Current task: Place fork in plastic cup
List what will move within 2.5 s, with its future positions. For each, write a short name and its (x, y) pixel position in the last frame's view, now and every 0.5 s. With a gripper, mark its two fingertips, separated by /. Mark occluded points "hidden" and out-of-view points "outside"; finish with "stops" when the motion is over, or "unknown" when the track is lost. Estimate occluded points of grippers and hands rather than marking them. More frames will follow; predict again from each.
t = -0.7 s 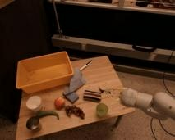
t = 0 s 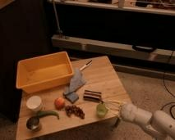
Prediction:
metal fork: (104, 105) (102, 107) (102, 107) (102, 106) (102, 104) (98, 102)
robot's right gripper: (106, 103)/(105, 104) (105, 107)/(105, 108) (103, 105)/(103, 107) (104, 103)/(102, 108) (104, 97)/(99, 113) (107, 96)/(101, 115)

